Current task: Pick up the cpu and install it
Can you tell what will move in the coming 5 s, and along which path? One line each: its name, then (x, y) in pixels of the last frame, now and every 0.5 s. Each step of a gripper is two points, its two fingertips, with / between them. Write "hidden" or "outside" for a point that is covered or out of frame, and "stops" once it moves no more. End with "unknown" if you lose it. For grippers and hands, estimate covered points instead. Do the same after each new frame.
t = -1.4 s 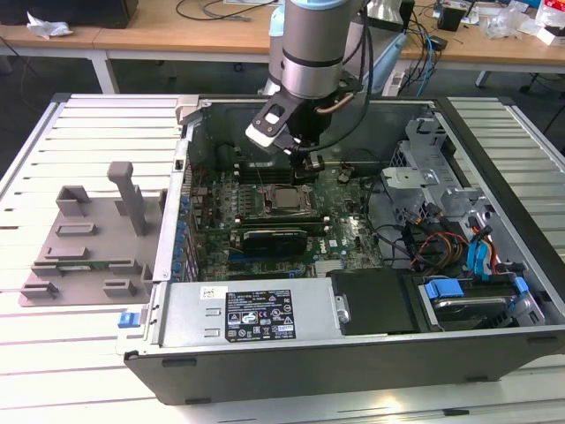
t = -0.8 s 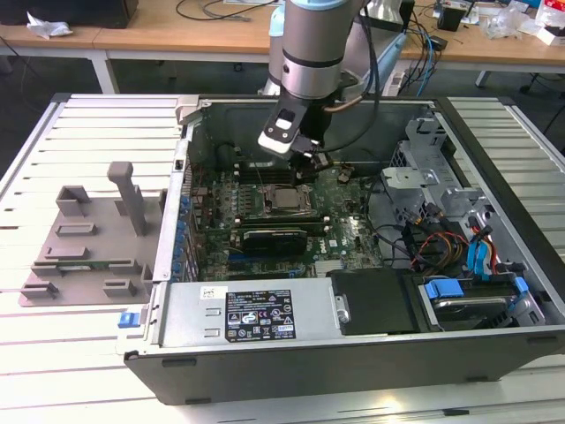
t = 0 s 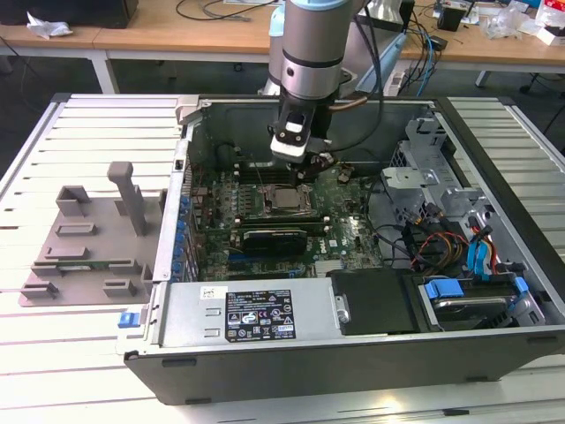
gripper: (296, 185)/(296, 184) (296, 185)/(296, 185) (296, 185)/(296, 185) (296, 186)/(296, 186) (296, 186)/(296, 186) (296, 187)/(296, 187) (296, 187)/(296, 187) (295, 190)/(294, 190) (294, 191)/(293, 191) (284, 193)/(283, 193) (276, 197)/(276, 197)

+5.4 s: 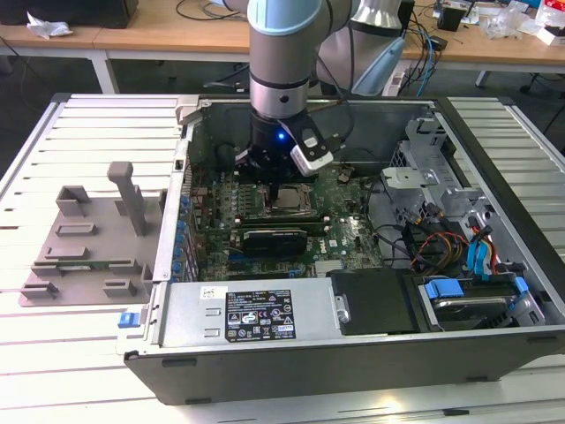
gripper: (274, 197)/(274, 197) (271, 199)/(271, 199) (271, 201)/(270, 201) (270, 202)/(270, 202) (270, 203)/(270, 203) (270, 203)/(270, 203) (270, 199)/(270, 199) (270, 193)/(270, 193) (277, 195)/(277, 195) (282, 197)/(282, 197) (290, 191)/(290, 191)

